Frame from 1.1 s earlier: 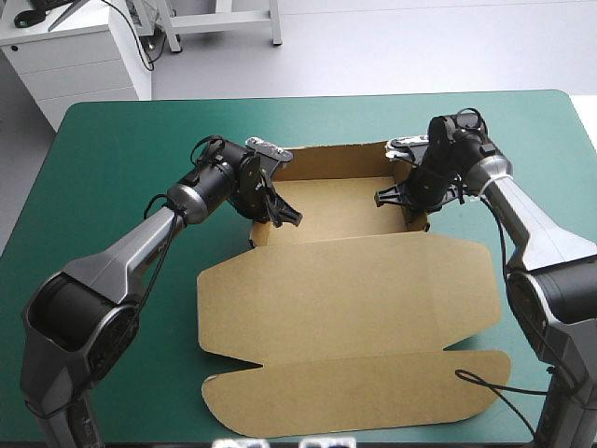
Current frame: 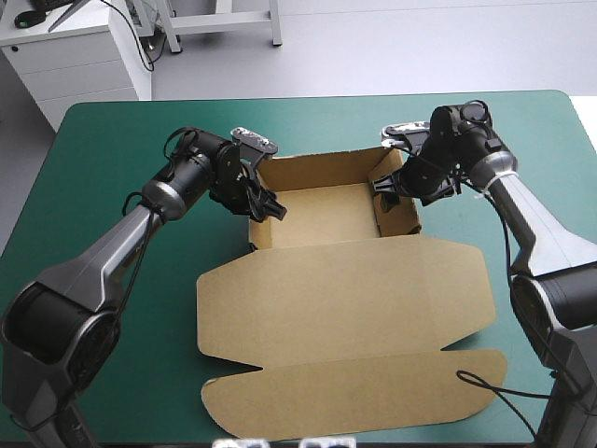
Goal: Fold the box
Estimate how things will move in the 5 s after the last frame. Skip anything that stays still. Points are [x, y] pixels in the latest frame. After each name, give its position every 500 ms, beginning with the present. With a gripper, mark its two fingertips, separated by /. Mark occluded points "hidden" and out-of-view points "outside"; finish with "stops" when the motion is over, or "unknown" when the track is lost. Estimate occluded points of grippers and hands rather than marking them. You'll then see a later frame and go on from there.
brown cardboard box with open lid: [342, 295] [342, 295] [342, 295] [343, 296] [346, 298] [421, 260] [498, 224] [502, 237] stops
left gripper: [239, 210]/[260, 219] [204, 224]/[227, 232] [169, 239]/[194, 245] [148, 263]/[171, 268] [150, 303]/[166, 308] [151, 311]/[166, 315] [150, 307]/[168, 312] [147, 297]/[170, 304] stops
right gripper: [387, 206]/[406, 199] [388, 202]/[406, 195] [389, 197]/[406, 192] [391, 198]/[405, 194] [395, 209]/[404, 207] [486, 186]/[495, 186] [579, 164]/[589, 164] [580, 170]/[595, 171] [580, 148]/[595, 151] [592, 110]/[594, 112] [521, 145]/[551, 145]

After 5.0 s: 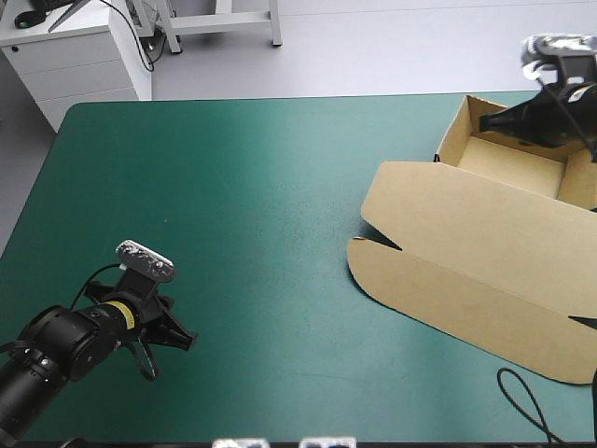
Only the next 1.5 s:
left gripper: [149, 295]/[173, 302] [150, 293]/[174, 301] [132, 307]/[158, 315] [120, 334]/[149, 344]
right gripper: [524, 142]/[555, 143] [457, 196]/[487, 193] [465, 285]/[495, 279] [481, 336]/[513, 331]

